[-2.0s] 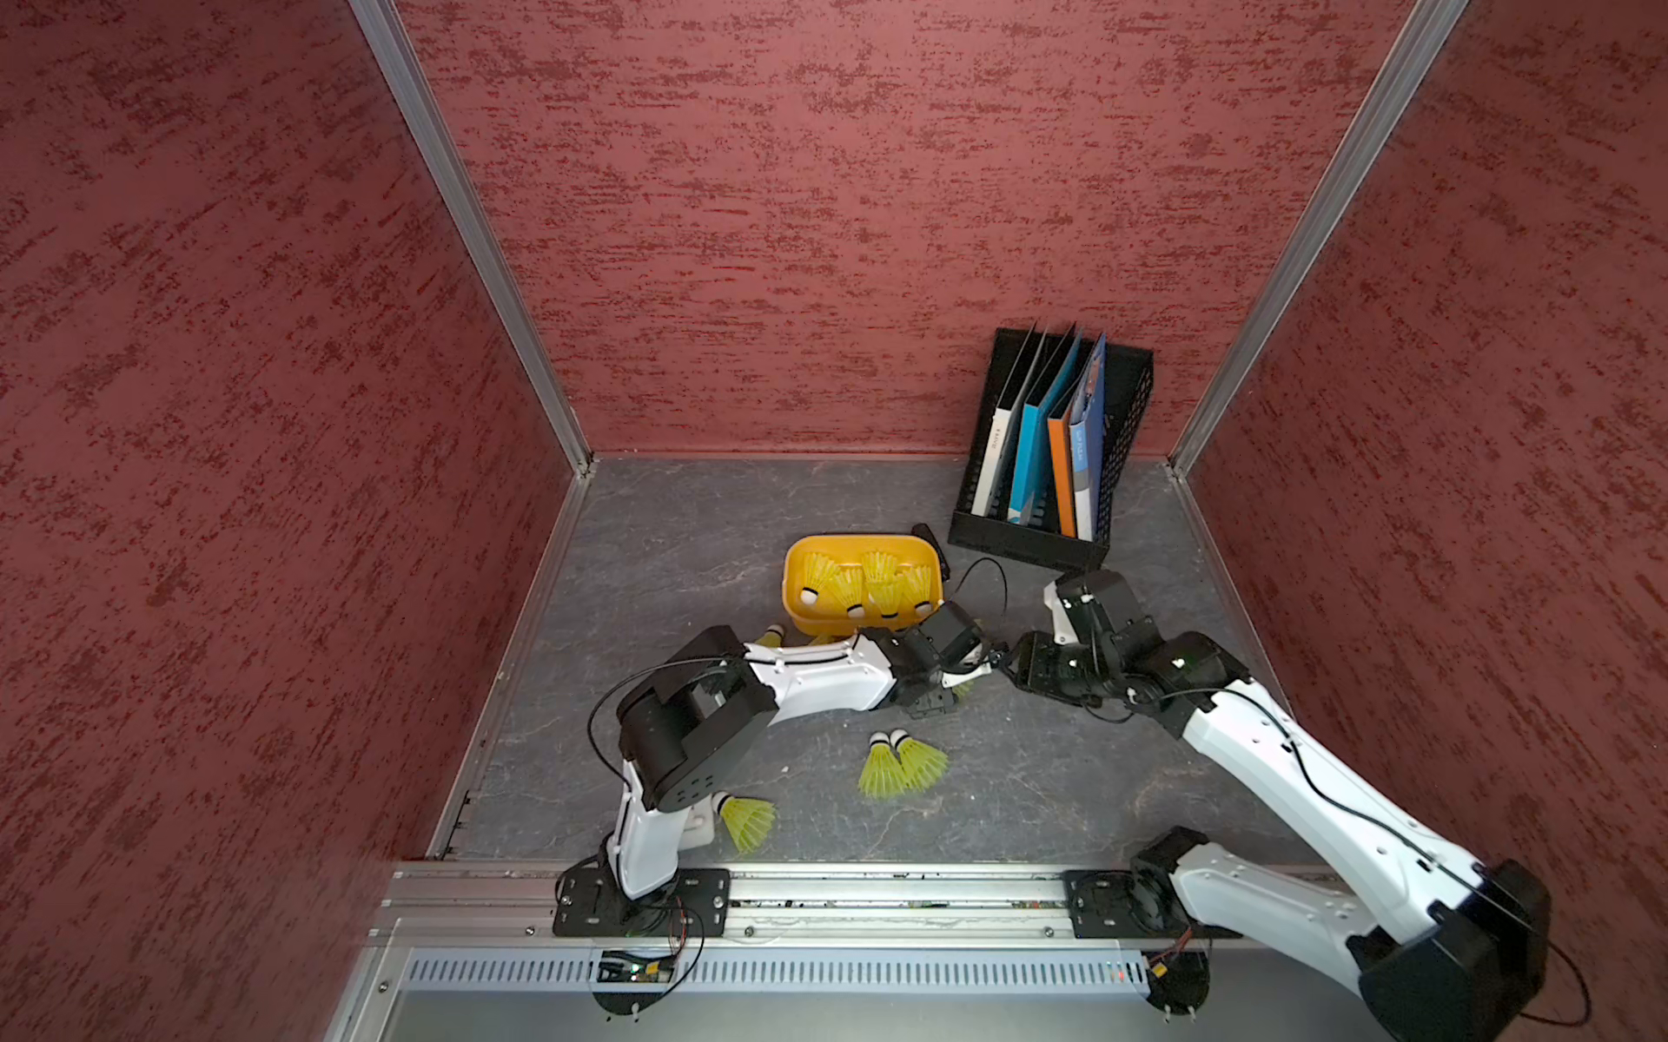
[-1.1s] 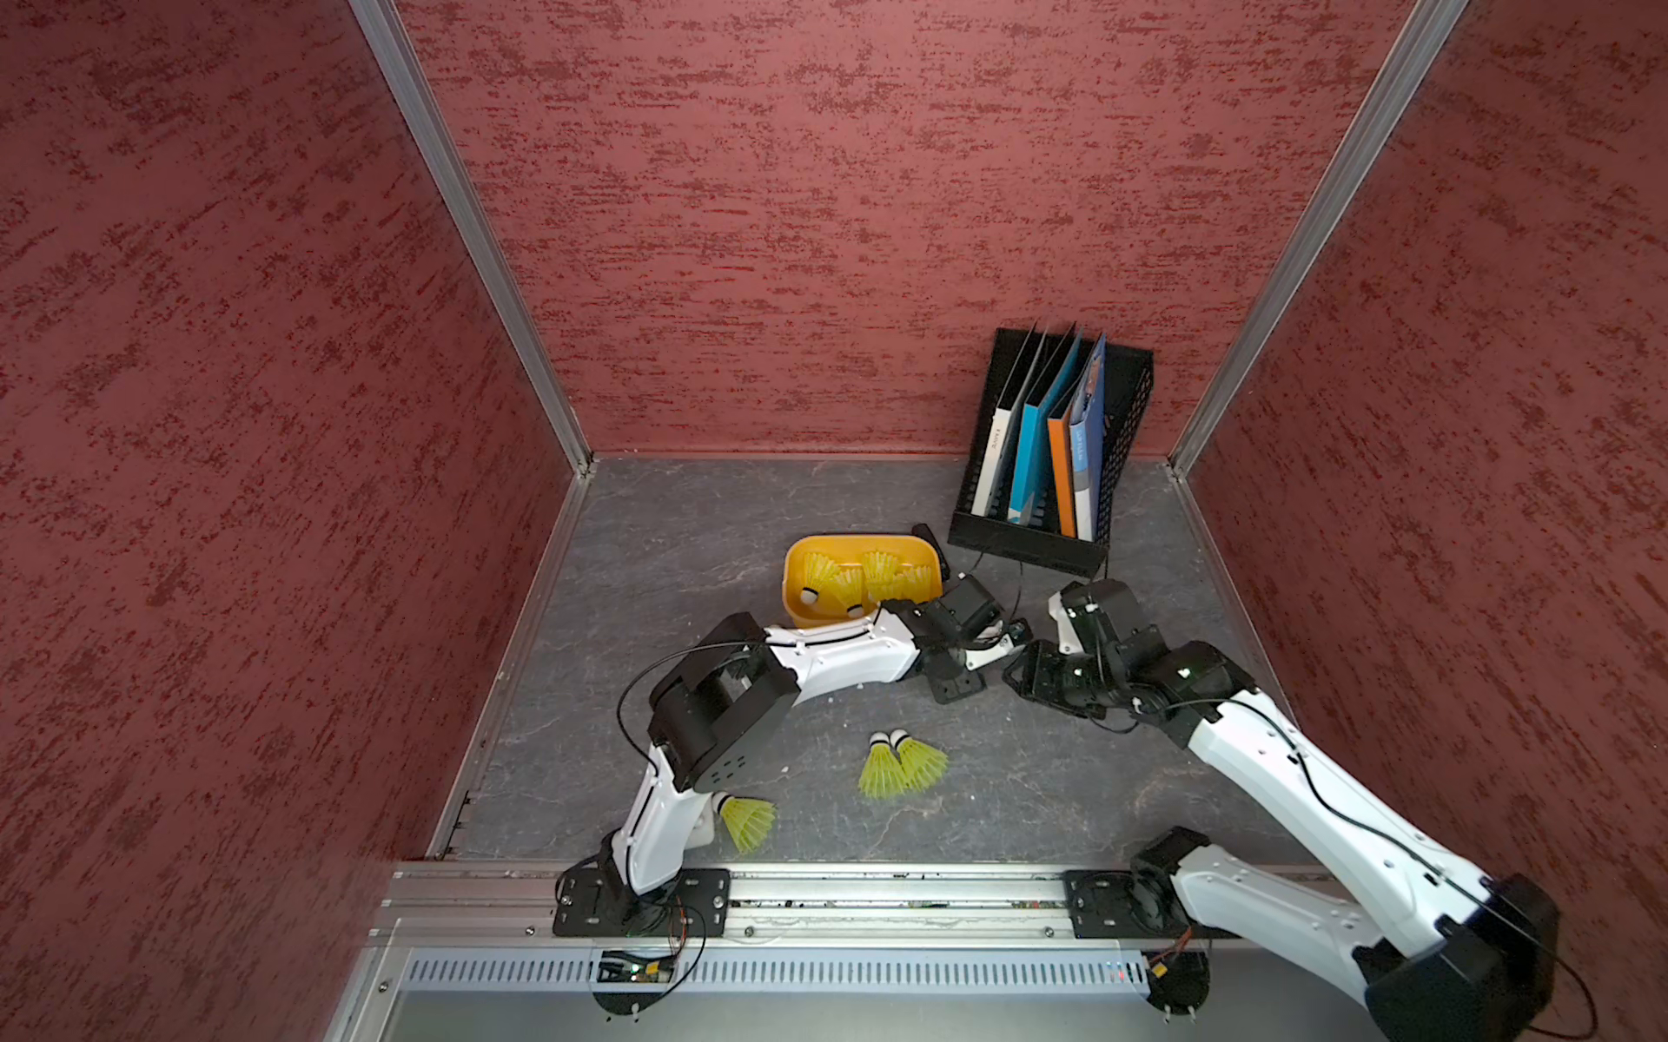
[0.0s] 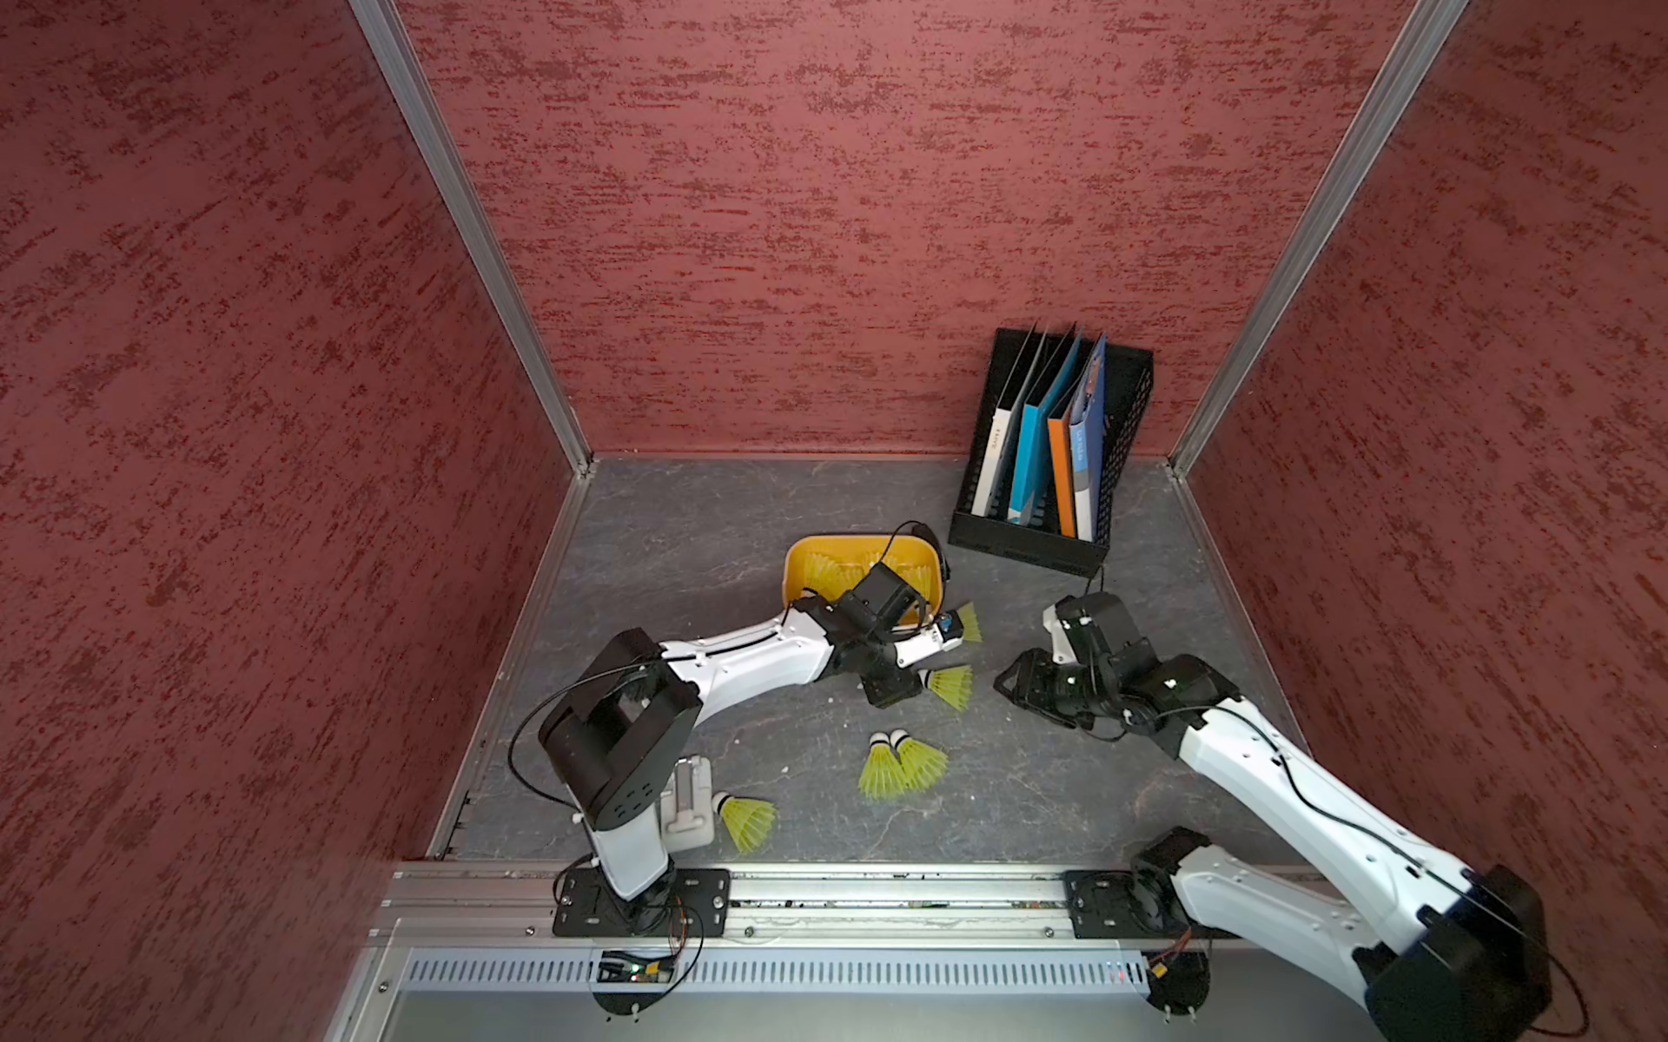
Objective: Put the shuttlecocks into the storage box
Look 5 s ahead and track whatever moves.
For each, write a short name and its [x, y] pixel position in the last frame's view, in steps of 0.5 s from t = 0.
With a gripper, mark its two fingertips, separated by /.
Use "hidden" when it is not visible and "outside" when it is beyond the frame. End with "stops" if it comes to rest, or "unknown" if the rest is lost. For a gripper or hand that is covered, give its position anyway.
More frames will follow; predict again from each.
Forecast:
yellow shuttlecock: [949, 685] [949, 685] [949, 684] [950, 683] [951, 681] [953, 672] [957, 651] [962, 630] [870, 571] [850, 584] [847, 584]
robot's left gripper: [905, 658]/[918, 693] [928, 663]/[933, 687] [919, 667]/[924, 700] [925, 666]/[928, 699] [930, 667]/[933, 692] [934, 671]/[936, 689] [936, 677]/[939, 693] [942, 638]/[952, 653] [839, 592]/[855, 594] [816, 609]/[831, 606] [814, 602]/[829, 599]
robot's right gripper: [995, 684]/[1020, 696] [992, 680]/[1018, 691] [969, 685]/[1001, 700] [967, 686]/[1009, 706] [967, 684]/[1020, 709] [969, 683]/[1022, 709] [973, 678]/[1026, 702] [983, 637]/[1036, 651] [914, 598]/[968, 603] [895, 597]/[950, 599] [882, 590]/[936, 593]

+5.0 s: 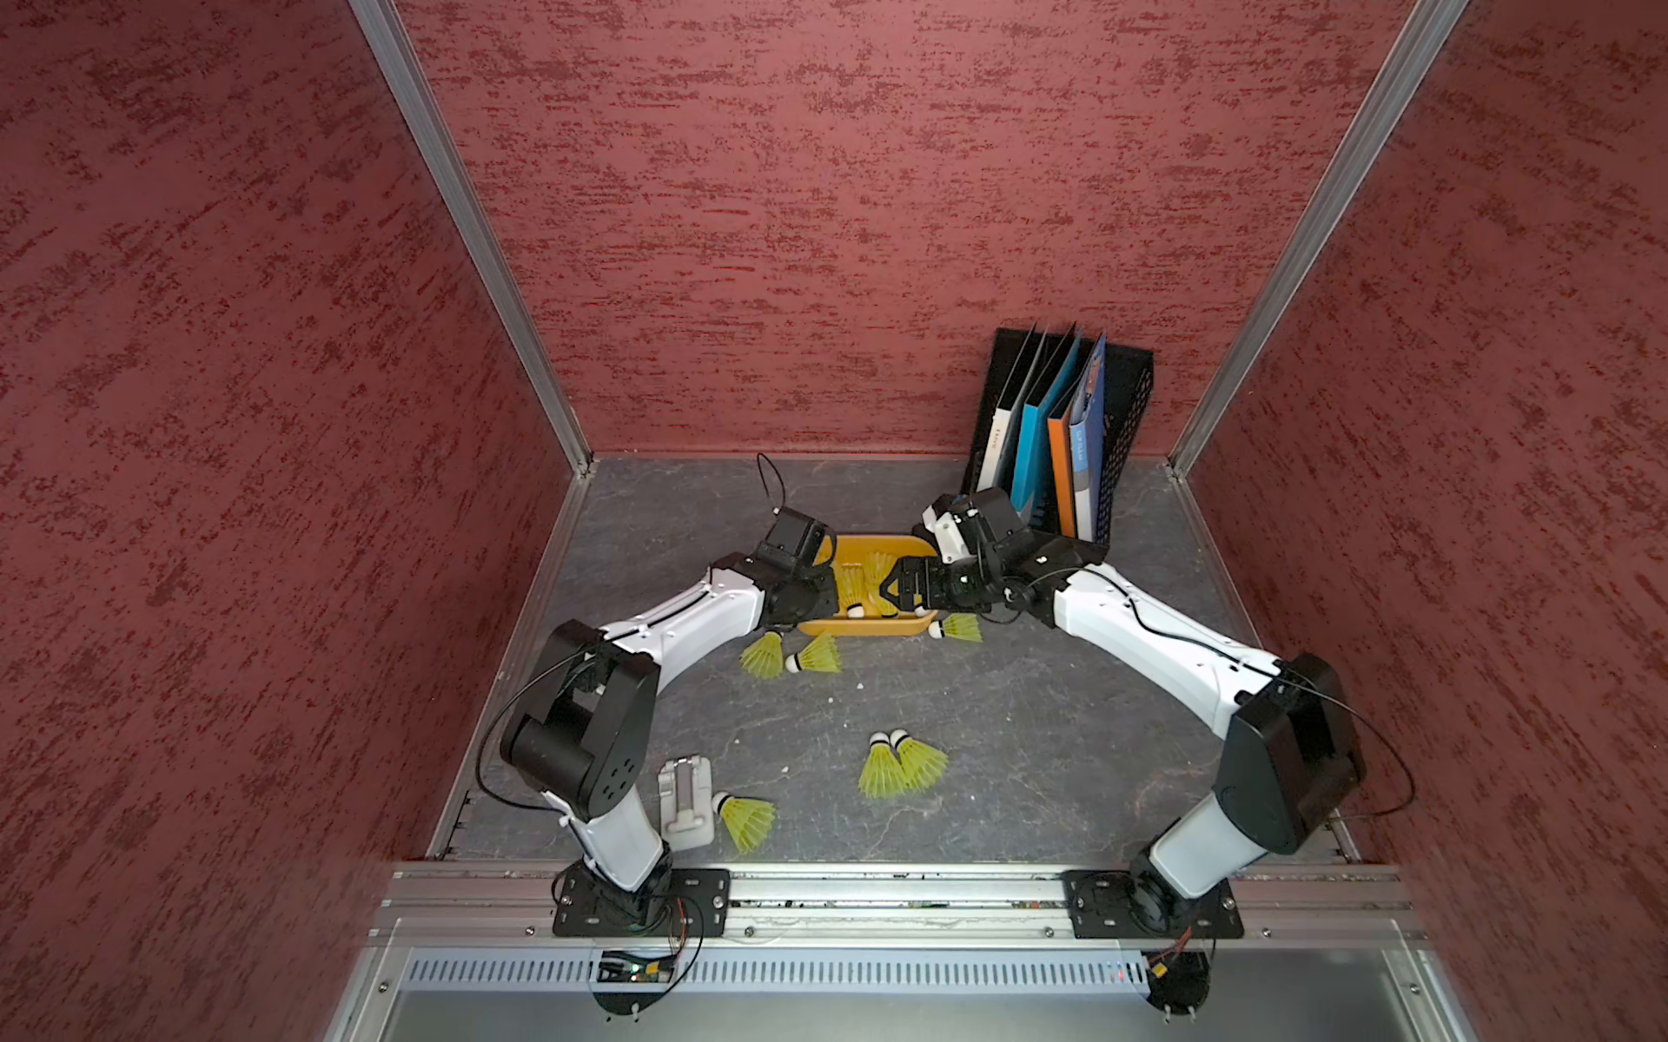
yellow shuttlecock: [745, 821] [745, 821] [745, 821] [745, 821] [745, 821] [745, 821] [745, 821] [745, 821] hidden hidden [743, 781]
robot's left gripper: [814, 602]/[829, 599] [813, 597]/[827, 594] [802, 605]/[834, 597] [786, 591]/[836, 578] [764, 594]/[824, 577] [723, 645]/[783, 619] [676, 718]/[739, 682] [646, 742]/[714, 702] [616, 772]/[688, 729] [587, 794]/[654, 747] [594, 798]/[661, 747]
robot's right gripper: [882, 590]/[936, 593] [880, 592]/[934, 595] [880, 592]/[934, 595] [880, 594]/[934, 596] [873, 619]/[928, 608] [842, 714]/[881, 683] [800, 769]/[833, 731] [776, 803]/[803, 762] [739, 900]/[758, 854] [694, 894]/[717, 853] [733, 829]/[762, 801]

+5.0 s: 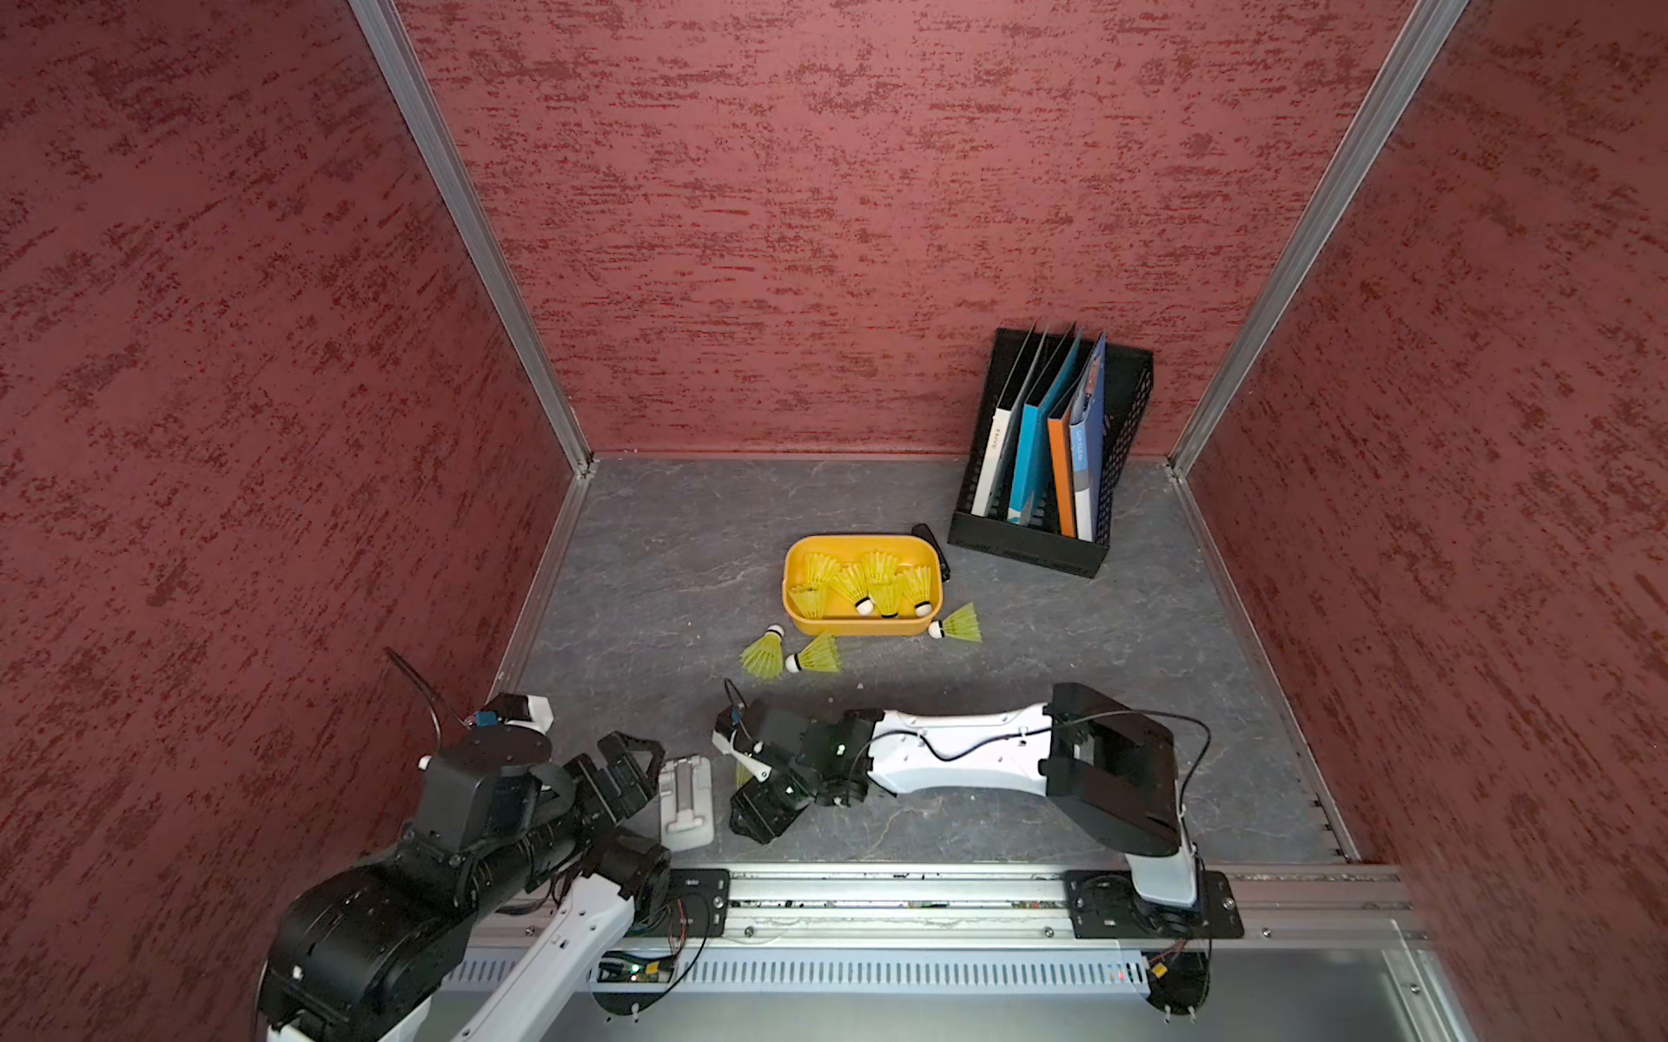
yellow shuttlecock: [743, 781] [730, 779] [732, 776] hidden hidden hidden [821, 641] [828, 589] [825, 593] stops
robot's left gripper: [594, 798]/[661, 747] [626, 803]/[693, 753] [627, 800]/[695, 755] [629, 816]/[698, 781] [628, 812]/[698, 781] [670, 793]/[734, 761] [745, 731]/[793, 702] [752, 664]/[794, 636] [761, 633]/[802, 604] [764, 620]/[805, 591] [766, 619]/[810, 595]
robot's right gripper: [733, 829]/[762, 801] [741, 794]/[770, 771] [729, 812]/[761, 795] [716, 805]/[745, 798] [732, 795]/[751, 790] [779, 738]/[798, 733] [830, 655]/[849, 652] [839, 596]/[857, 595] stops

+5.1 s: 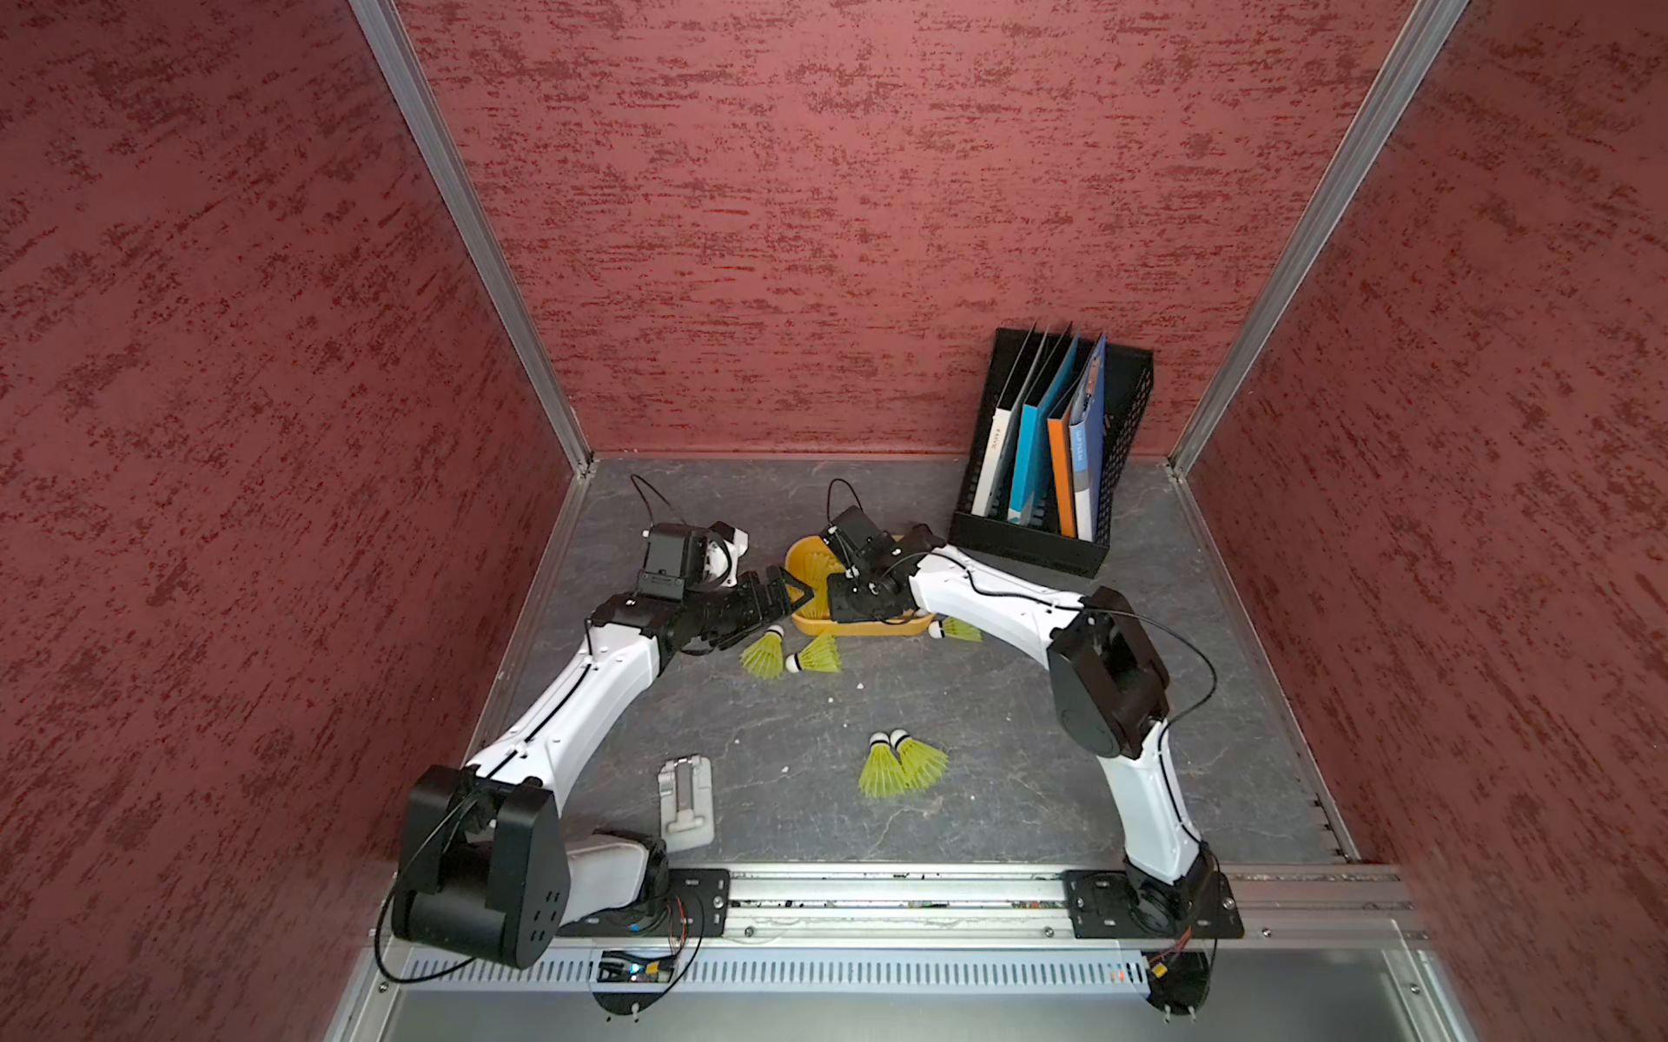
robot's left gripper: [766, 618]/[811, 594] [764, 620]/[811, 597] [763, 621]/[810, 599] [762, 623]/[811, 605] [805, 637]/[857, 649] [851, 674]/[898, 704] [868, 676]/[917, 706] [859, 687]/[901, 724] [835, 700]/[862, 753] [845, 710]/[863, 769] [858, 714]/[879, 771]
robot's right gripper: [840, 606]/[859, 605] [833, 602]/[861, 601] [833, 604]/[864, 603] [842, 582]/[881, 582] [912, 635]/[952, 633] [962, 644]/[998, 648] [968, 657]/[998, 665] [965, 673]/[993, 678] [949, 691]/[979, 693] [951, 723]/[989, 725] [959, 747]/[1017, 759]

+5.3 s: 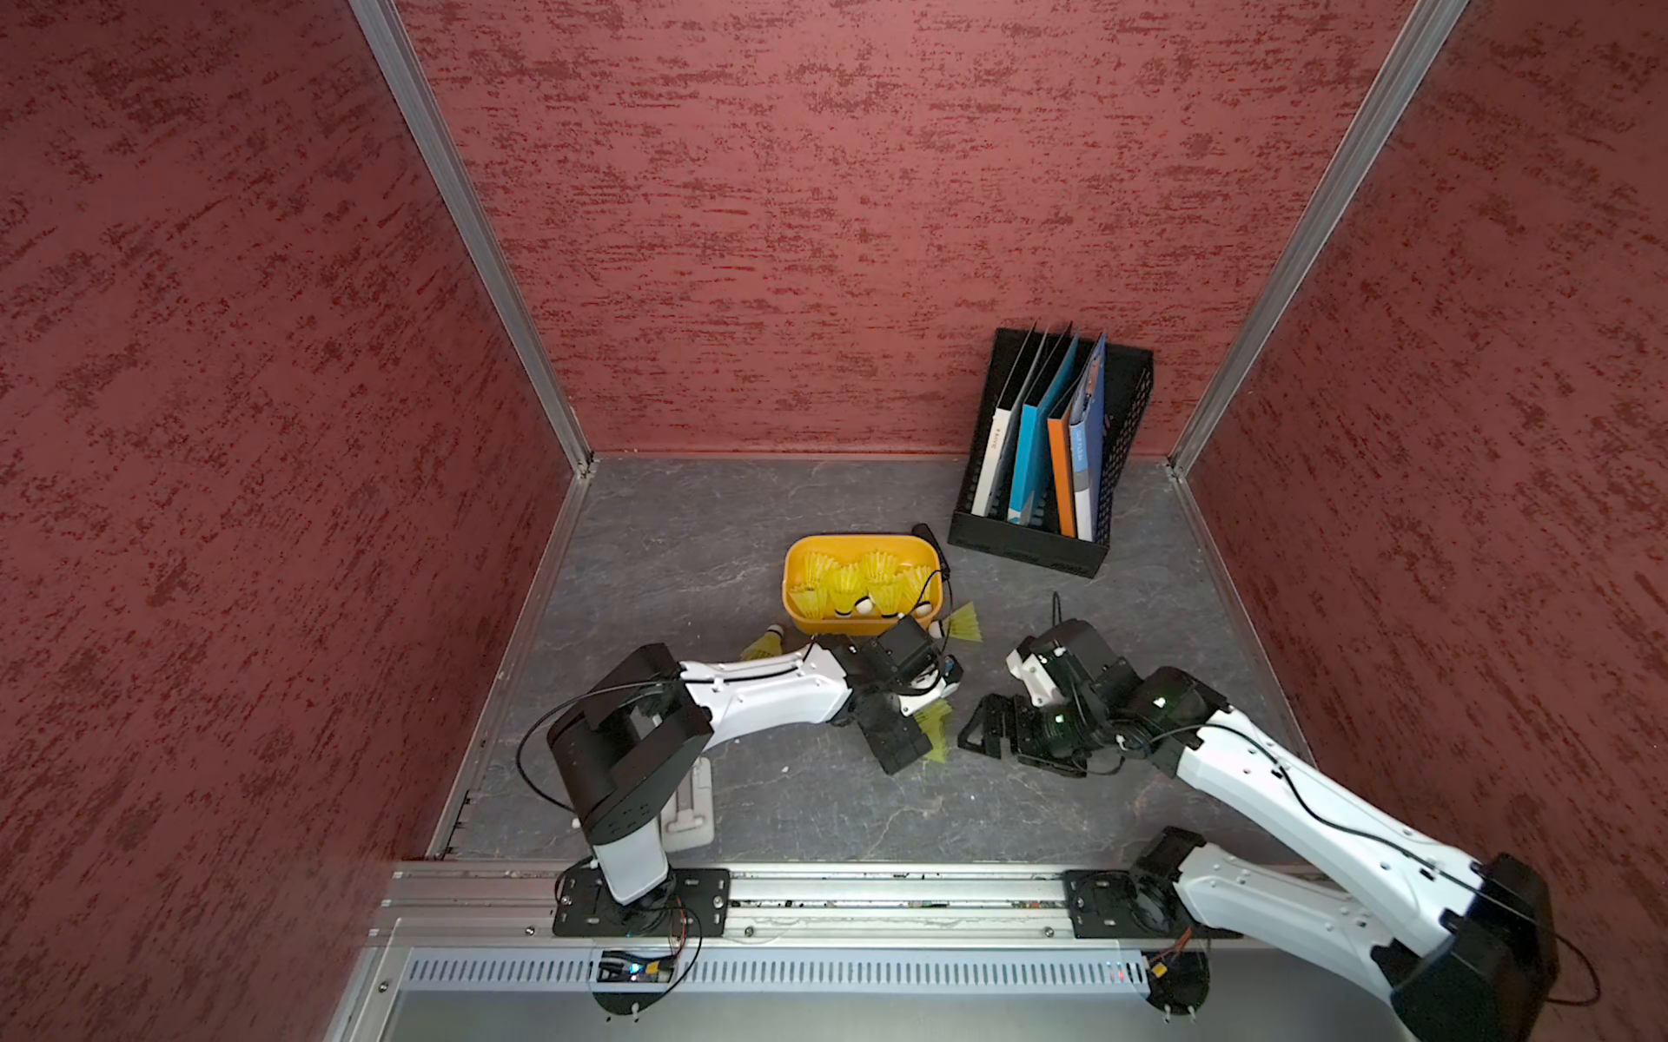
yellow shuttlecock: [928, 735] [925, 729] [923, 729] [929, 737] [934, 742] [940, 727] [918, 635] [892, 543] [922, 556] stops
robot's left gripper: [885, 704]/[915, 758] [882, 714]/[913, 756] [889, 736]/[911, 763] [895, 740]/[913, 763] [906, 755]/[918, 773] [910, 754]/[920, 768] [916, 644]/[930, 652] [877, 569]/[892, 568] [919, 590]/[934, 587] stops
robot's right gripper: [960, 744]/[1019, 758] [962, 741]/[1020, 757] [958, 742]/[1016, 758] [960, 743]/[1017, 759] [961, 741]/[1018, 758] [963, 739]/[1020, 756] [965, 667]/[1021, 678] [929, 618]/[988, 625] [942, 604]/[1000, 615] stops

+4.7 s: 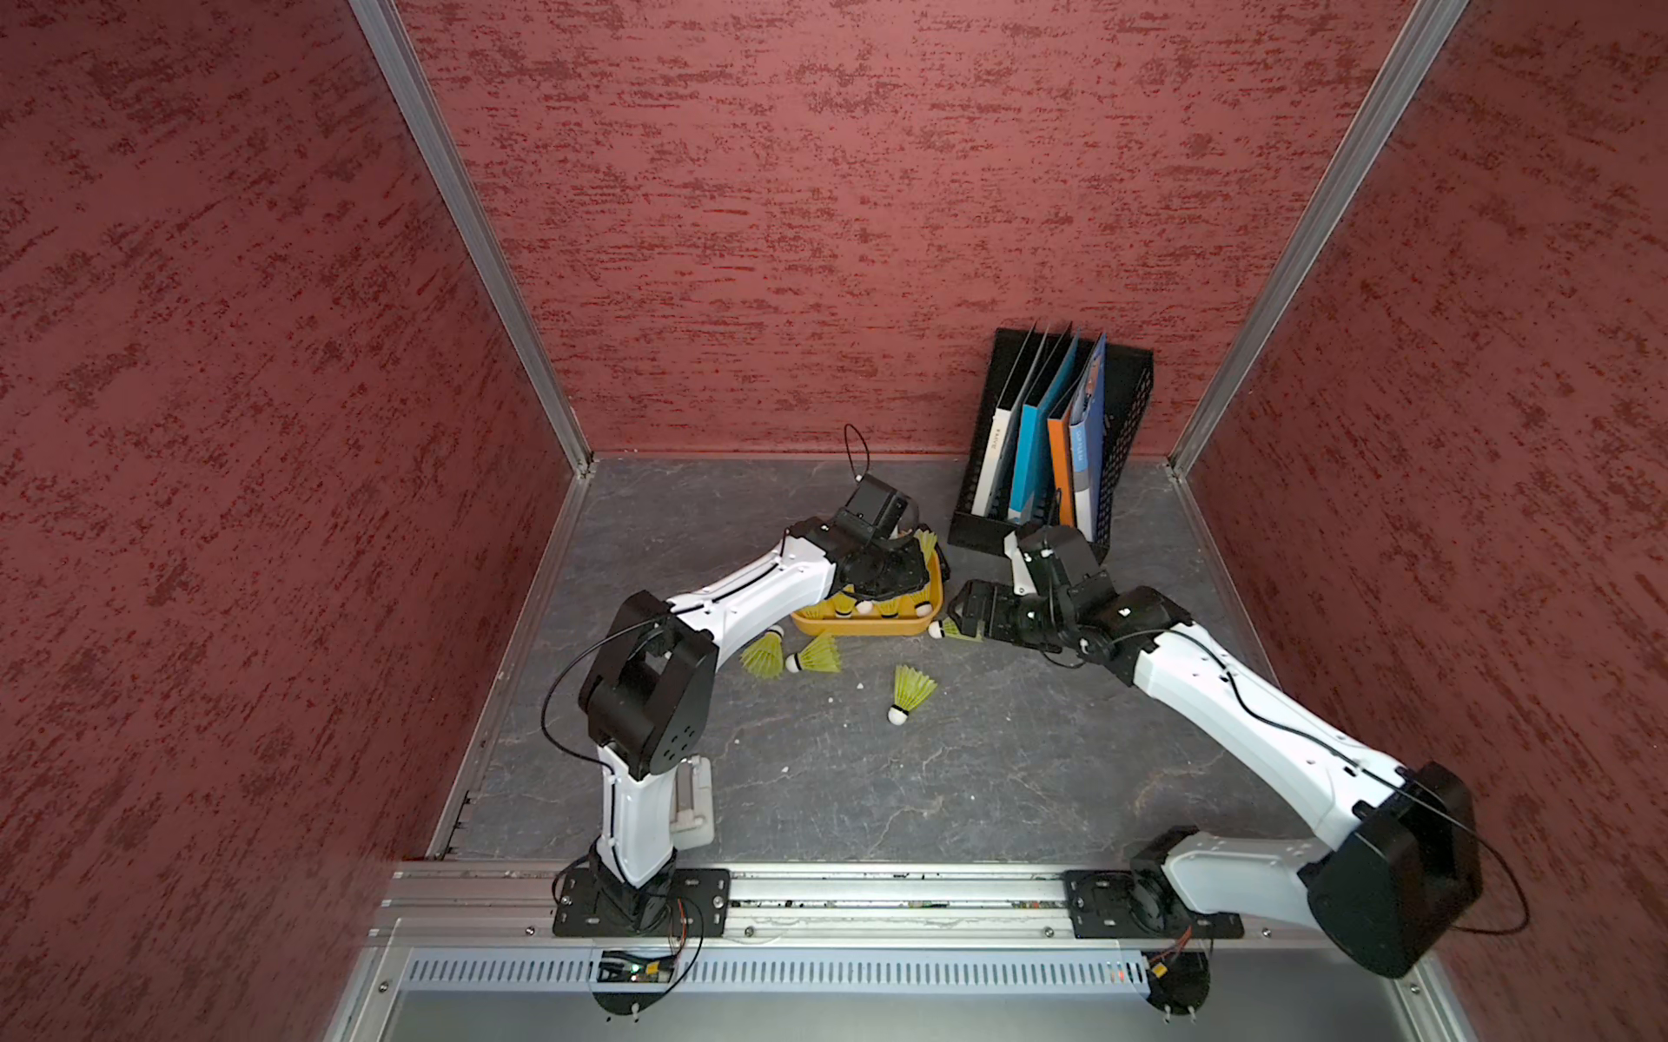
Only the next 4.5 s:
yellow shuttlecock: [920, 555] [911, 559] [891, 573] stops
robot's left gripper: [913, 583]/[928, 578] [918, 595]/[933, 591] [878, 571]/[893, 566] [878, 576]/[892, 572] [878, 581]/[892, 576] [874, 583]/[897, 576] [867, 567]/[902, 556] [838, 589]/[882, 579] [798, 653]/[845, 648] [786, 697]/[839, 696]
robot's right gripper: [950, 609]/[1009, 621] [952, 612]/[1010, 625] [952, 612]/[1011, 625] [933, 593]/[991, 608] [917, 570]/[972, 586] [917, 571]/[972, 588] [918, 573]/[973, 590] [932, 628]/[990, 642] [892, 714]/[944, 725] [880, 713]/[920, 728]

